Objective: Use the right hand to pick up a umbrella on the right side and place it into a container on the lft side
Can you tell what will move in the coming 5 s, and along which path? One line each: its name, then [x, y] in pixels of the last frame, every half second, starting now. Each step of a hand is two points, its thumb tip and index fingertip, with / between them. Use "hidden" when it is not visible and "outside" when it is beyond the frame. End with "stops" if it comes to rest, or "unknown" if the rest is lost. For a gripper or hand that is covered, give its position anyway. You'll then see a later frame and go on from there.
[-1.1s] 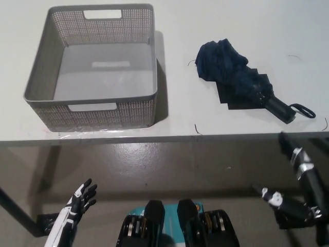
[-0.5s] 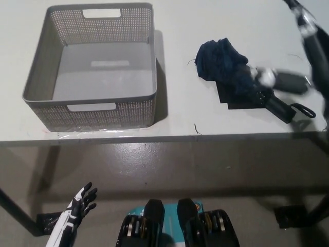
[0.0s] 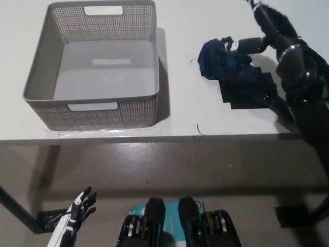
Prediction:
navy folded umbrella: [242, 78] [242, 78] [243, 75] [241, 52] [234, 13] hidden [99, 16] [86, 75] [117, 62] stops
left robot hand: [73, 203]/[90, 187] [75, 202]/[93, 186] [78, 200]/[95, 184] [79, 200]/[96, 184] [79, 203]/[96, 187] [80, 208]/[97, 192] [84, 205]/[102, 190] [89, 199]/[108, 183] [97, 197]/[115, 183] [96, 199]/[115, 184] [95, 206]/[114, 191]
right robot hand: [218, 47]/[245, 0] [232, 85]/[252, 47] [240, 93]/[257, 65] [240, 70]/[255, 47] [231, 36]/[249, 10] outside [100, 27]/[112, 5] [91, 69]/[97, 28] [87, 44]/[104, 0] [126, 37]/[158, 0] [205, 143]/[231, 95]

